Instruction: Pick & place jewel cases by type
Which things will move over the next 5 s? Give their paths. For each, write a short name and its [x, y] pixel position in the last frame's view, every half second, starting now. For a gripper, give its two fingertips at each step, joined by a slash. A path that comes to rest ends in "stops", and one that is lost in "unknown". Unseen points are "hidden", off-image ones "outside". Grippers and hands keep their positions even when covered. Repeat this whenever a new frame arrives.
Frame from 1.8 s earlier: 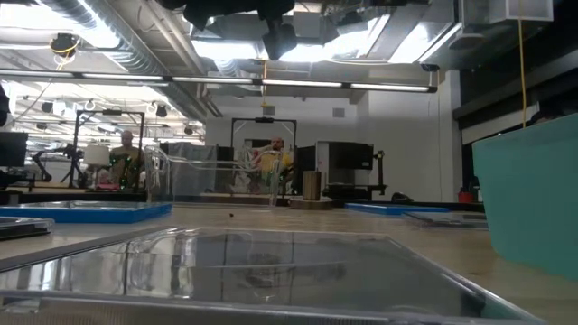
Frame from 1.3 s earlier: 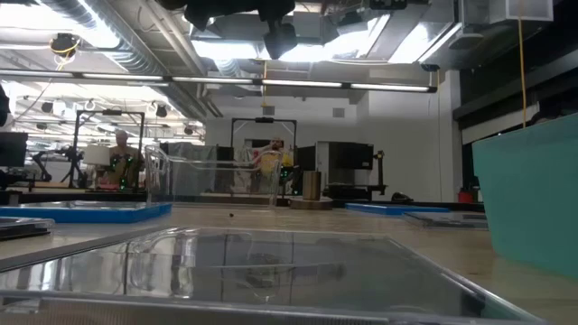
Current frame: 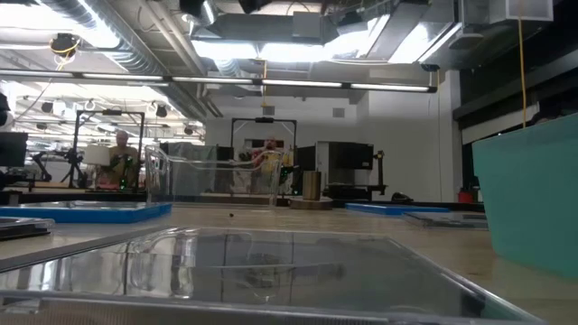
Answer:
robot's left gripper: outside outside outside outside outside outside outside outside outside outside [281, 10]/outside
robot's right gripper: outside outside outside outside outside outside outside [537, 36]/[523, 53] [465, 64]/[473, 67] [517, 153]/[517, 154] [542, 209]/[542, 209]

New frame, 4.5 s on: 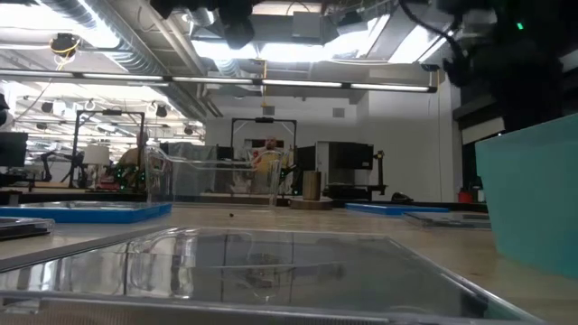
clear CD jewel case: [462, 219] [461, 219] [444, 219] [398, 217] [377, 217] [347, 216] [317, 216] [291, 216] [283, 215] [276, 215] [274, 215]
robot's left gripper: outside [281, 10]/outside [284, 7]/outside [272, 38]/[276, 20] [231, 107]/[239, 96] [231, 139]/[240, 124] [224, 182]/[240, 160] [222, 193]/[241, 173] [207, 206]/[227, 192] [221, 218]/[242, 200] [226, 214]/[248, 193]
robot's right gripper: [517, 153]/[517, 154] [542, 209]/[542, 209] [504, 227]/[504, 227] [463, 229]/[463, 229] [419, 228]/[420, 228] [406, 226]/[406, 226] [402, 229]/[403, 229] [347, 229]/[347, 229] [341, 230]/[341, 230] stops

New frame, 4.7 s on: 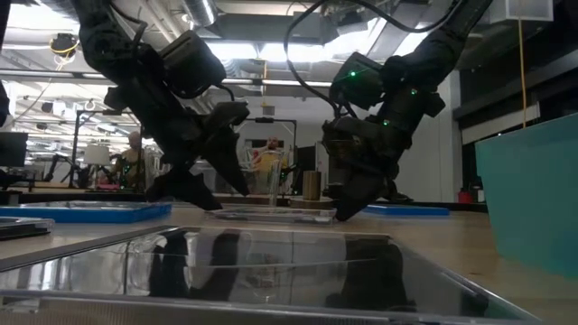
clear CD jewel case: [273, 215] [275, 215] [276, 215] [278, 215] [279, 205] [280, 193] [291, 181] [299, 174] [315, 167] [329, 162] [334, 160]
robot's left gripper: [224, 216]/[246, 196] [228, 213]/[250, 190] [231, 206]/[252, 183] [231, 204]/[252, 181] [232, 198]/[252, 174] [242, 168]/[259, 143] [249, 153]/[264, 127] [261, 138]/[274, 110] [270, 129]/[282, 99] [293, 126]/[302, 99] [291, 132]/[300, 106]

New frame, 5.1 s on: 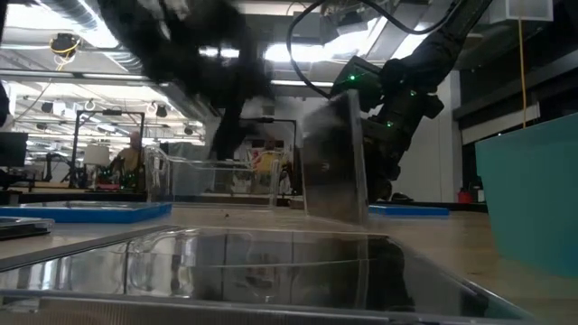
clear CD jewel case: [334, 160] [332, 160] [327, 160] [309, 167] [289, 168] [288, 130] [288, 92] [277, 57] [252, 26] [234, 9] hidden
robot's left gripper: [278, 158]/[288, 137] [281, 158]/[295, 130] [294, 138]/[307, 104] [289, 146]/[304, 113] [267, 169]/[283, 147] [273, 160]/[280, 149] [278, 89]/[279, 86] [257, 38]/[257, 35] [231, 5]/[231, 3] outside outside
robot's right gripper: [345, 230]/[345, 230] [346, 231]/[346, 231] [346, 231]/[346, 231] [346, 231]/[346, 231] [345, 230]/[345, 230] [343, 219]/[343, 219] [359, 155]/[359, 155] [361, 79]/[362, 79] [379, 44]/[379, 45] [392, 17]/[392, 19] [391, 17]/[392, 18]

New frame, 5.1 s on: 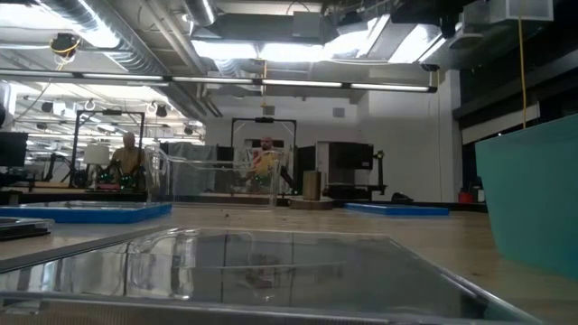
clear CD jewel case: hidden hidden hidden hidden hidden hidden hidden hidden [201, 30] [207, 69] [215, 117]
robot's left gripper: outside outside outside outside outside outside outside outside [184, 8]/[186, 5] [185, 59]/[187, 57] [208, 101]/[210, 100]
robot's right gripper: [391, 16]/[392, 18] [391, 17]/[392, 18] [391, 17]/[392, 18] [391, 17]/[392, 19] [391, 17]/[392, 18] [391, 17]/[392, 18] [391, 13]/[391, 15] [391, 10]/[391, 12] [391, 8]/[391, 10] [396, 20]/[396, 21] [403, 33]/[402, 34]

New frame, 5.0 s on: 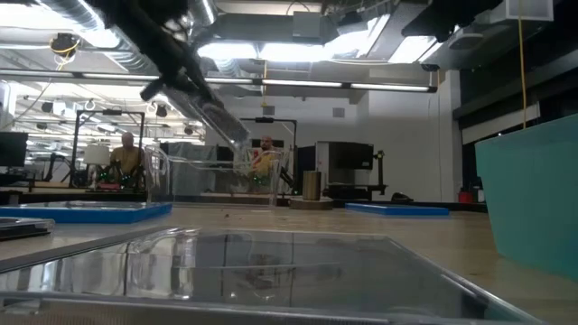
clear CD jewel case: [215, 117] [235, 158] [245, 175] [244, 175] [233, 193] [227, 204] stops
blue Blu-ray case: [79, 212] [79, 212] [79, 212] [79, 212] [79, 212] [79, 212] [79, 212] [79, 212] [79, 212] [79, 212] [93, 213]
robot's left gripper: [208, 101]/[210, 100] [226, 137]/[228, 135] [234, 159]/[236, 157] [231, 156]/[240, 149] [207, 139]/[220, 132] [183, 101]/[197, 93] [130, 99]/[139, 95] [67, 151]/[67, 151] [42, 164]/[42, 164] [21, 195]/[21, 195] [34, 214]/[34, 214]
robot's right gripper: [403, 33]/[402, 34] [406, 38]/[406, 39] [411, 40]/[410, 42] [411, 40]/[410, 42] [411, 40]/[410, 42] [407, 34]/[406, 35] [391, 46]/[390, 47] [343, 88]/[343, 88] [331, 121]/[331, 121] [332, 119]/[332, 119] [349, 142]/[349, 142]

